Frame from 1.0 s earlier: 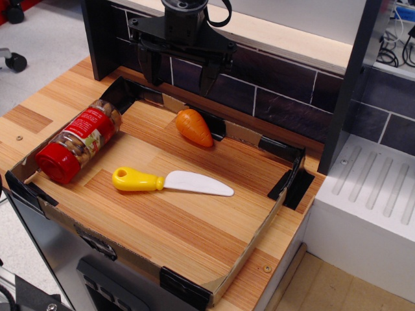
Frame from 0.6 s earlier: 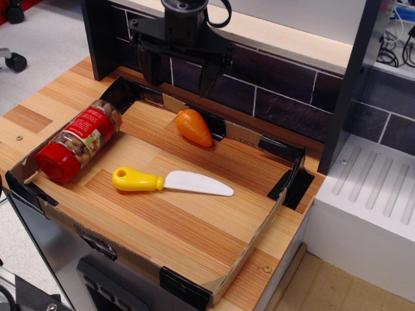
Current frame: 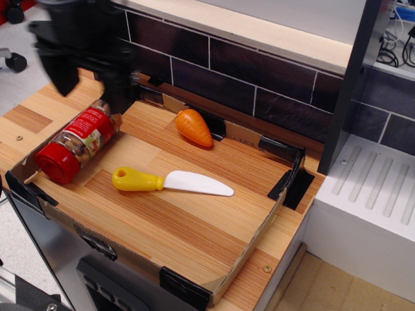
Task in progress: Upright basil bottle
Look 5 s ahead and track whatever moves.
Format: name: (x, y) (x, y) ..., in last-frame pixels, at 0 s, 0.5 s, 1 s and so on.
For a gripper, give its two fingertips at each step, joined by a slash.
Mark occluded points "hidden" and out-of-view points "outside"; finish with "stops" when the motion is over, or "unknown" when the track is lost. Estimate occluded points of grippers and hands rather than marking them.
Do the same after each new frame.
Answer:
basil bottle with red cap: (80, 141) (80, 141) (80, 141) (80, 141) (82, 142) (82, 140) (75, 126) (68, 111) (60, 97) (73, 119) (80, 125)
black robot gripper: (65, 95)/(119, 111) (39, 123)/(85, 145) (33, 147)/(73, 169) (30, 159)/(69, 181) (30, 165)/(69, 187) (34, 169)/(73, 191) (27, 144)/(70, 163) (19, 119)/(67, 135) (12, 95)/(64, 108) (25, 111)/(74, 122) (34, 114)/(83, 122)

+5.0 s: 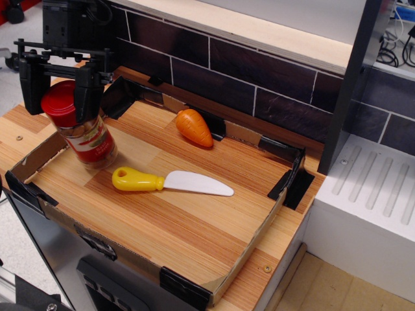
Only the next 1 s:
basil bottle with red cap: (80, 125) (95, 120) (95, 120)
black robot gripper: (34, 114)/(83, 122) (45, 76)/(99, 80) (63, 27)/(118, 32)

